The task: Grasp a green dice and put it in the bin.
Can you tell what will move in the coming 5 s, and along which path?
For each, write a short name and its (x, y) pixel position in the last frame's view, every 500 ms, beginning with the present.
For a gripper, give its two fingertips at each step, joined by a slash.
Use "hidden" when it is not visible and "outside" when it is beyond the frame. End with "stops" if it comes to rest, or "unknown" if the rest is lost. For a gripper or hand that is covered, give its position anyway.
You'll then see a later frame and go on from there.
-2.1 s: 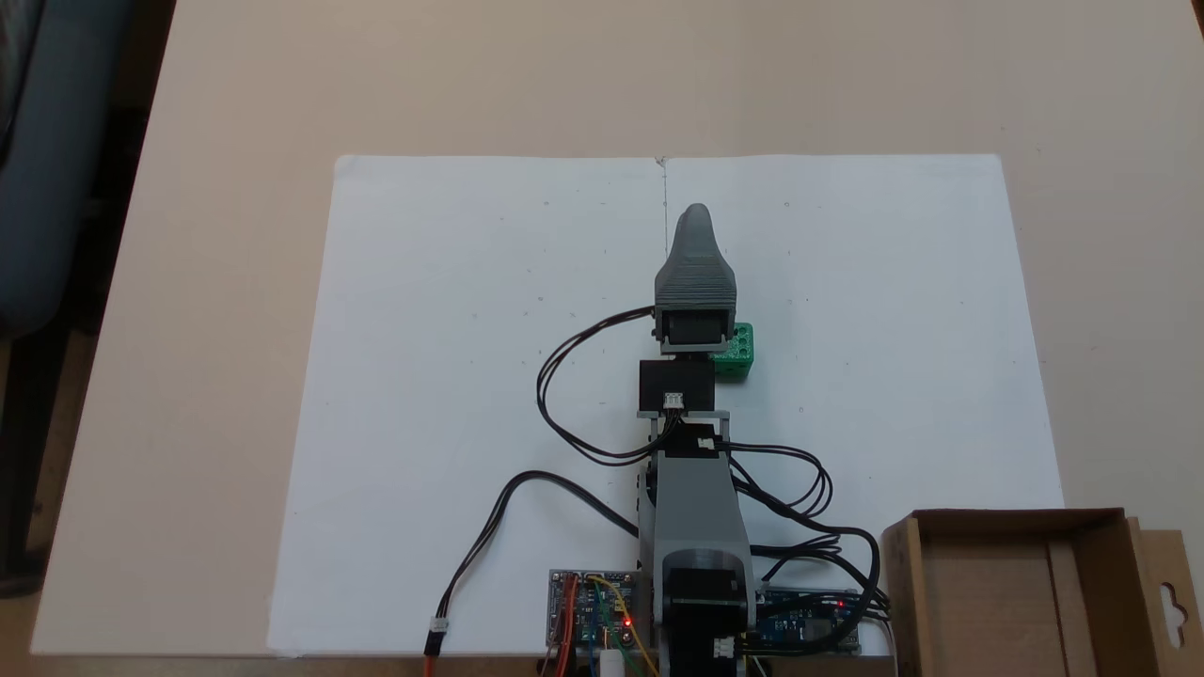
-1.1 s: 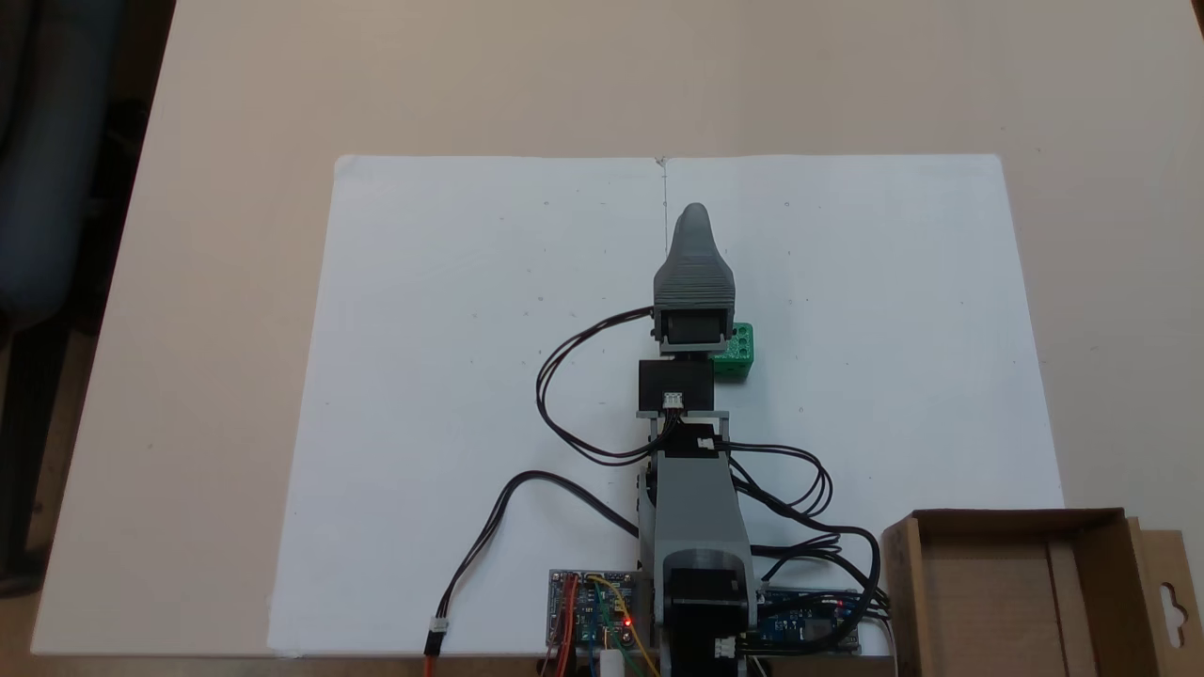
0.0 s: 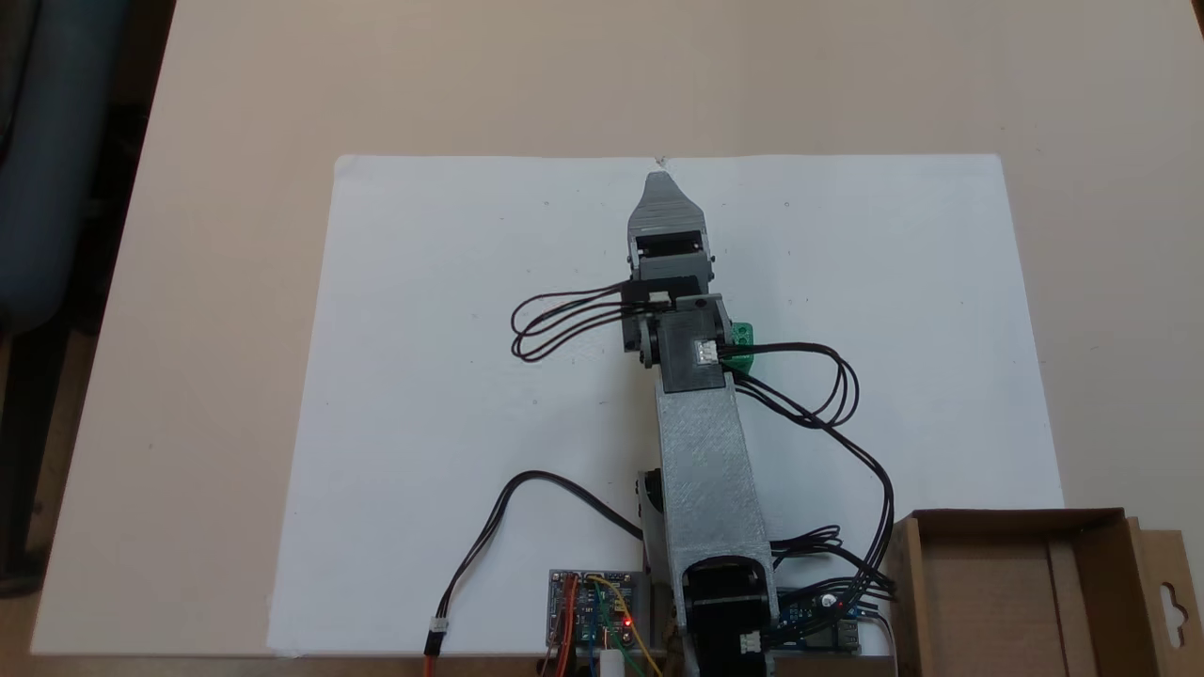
gripper: (658, 147)/(659, 209) (655, 227)/(658, 300) (683, 227)/(679, 299) (718, 228)/(716, 298) (727, 225)/(720, 295) (739, 223)/(725, 292) (773, 243)/(764, 310) (732, 266)/(732, 331) (739, 246)/(738, 312) (750, 257)/(746, 322) (744, 263)/(741, 326)

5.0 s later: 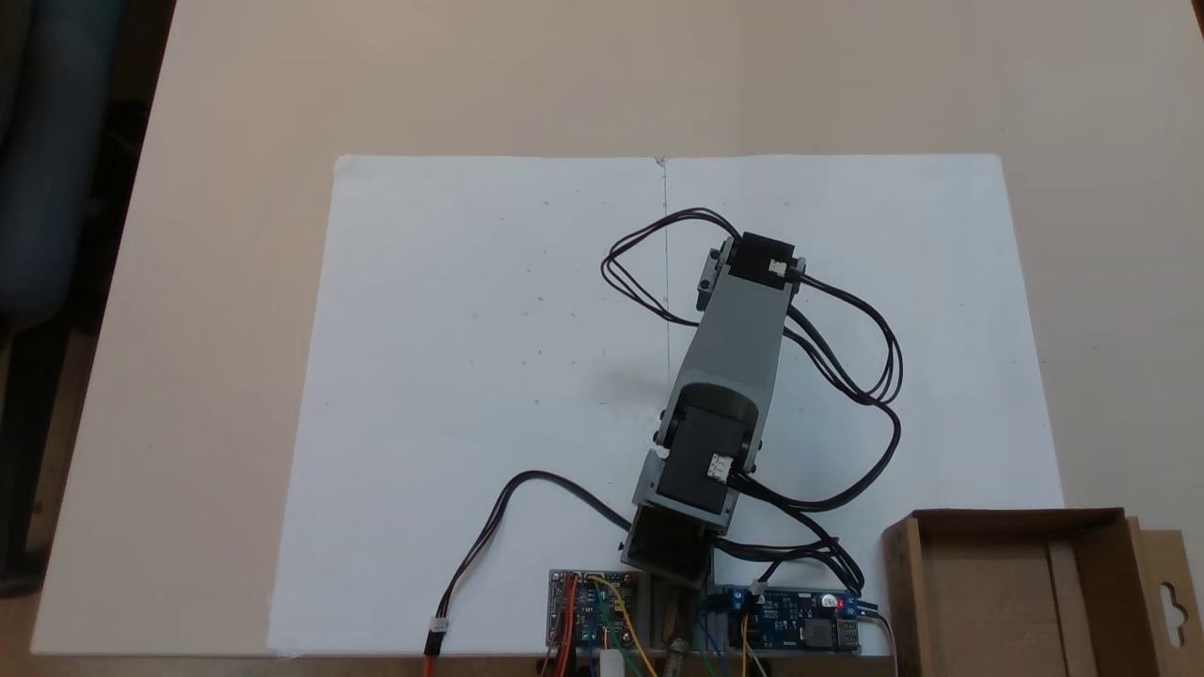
gripper: (744, 263)/(741, 326) (744, 278)/(740, 339) (743, 293)/(740, 340) (740, 303)/(738, 333) (771, 173)/(766, 207) (827, 216)/(815, 250) (978, 334)/(946, 357) (1092, 452)/(1048, 463) (1124, 529)/(1077, 535) (1152, 582)/(1075, 582) (1168, 370)/(1083, 396)

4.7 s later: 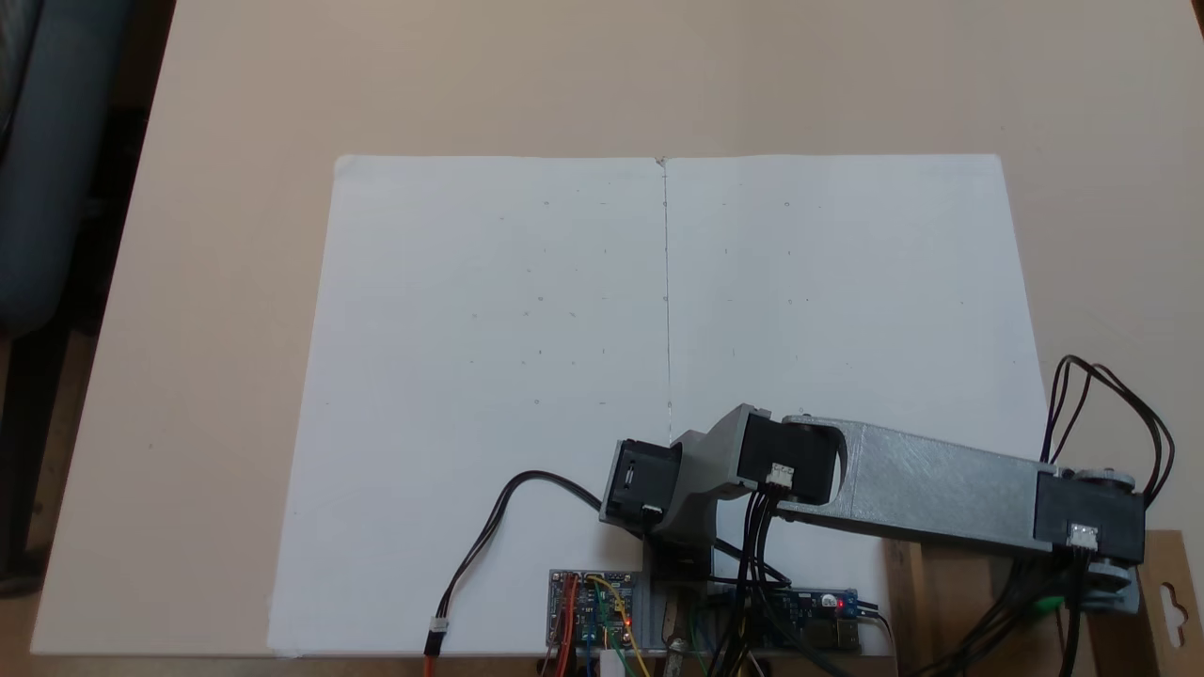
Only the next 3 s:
gripper: (1171, 579)/(1081, 579) (1060, 185)/(993, 239) (762, 40)/(745, 114) (705, 130)/(697, 194) (670, 202)/(667, 254) (677, 233)/(672, 275) (693, 220)/(685, 248)

